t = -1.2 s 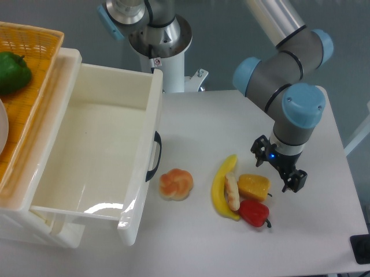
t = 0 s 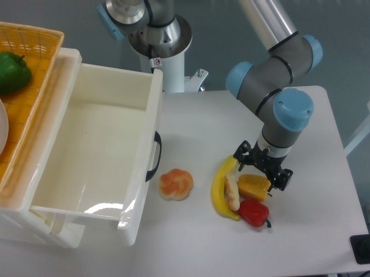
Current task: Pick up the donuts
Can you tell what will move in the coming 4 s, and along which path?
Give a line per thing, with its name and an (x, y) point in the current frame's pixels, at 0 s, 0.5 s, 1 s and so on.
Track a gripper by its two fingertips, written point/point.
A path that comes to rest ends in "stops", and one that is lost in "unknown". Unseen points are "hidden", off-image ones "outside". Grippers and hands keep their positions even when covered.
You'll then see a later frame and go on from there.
pale glazed donut: (232, 192) (232, 192) (232, 192) (232, 193) (237, 197) (246, 202) (268, 201) (286, 191) (295, 186)
gripper: (270, 188)/(243, 169) (261, 184)/(231, 168) (247, 189)/(218, 175) (243, 192)/(226, 185) (236, 194)/(232, 192) (247, 199)/(247, 199) (270, 196)/(270, 196) (290, 183)/(290, 183) (298, 177)/(298, 177)

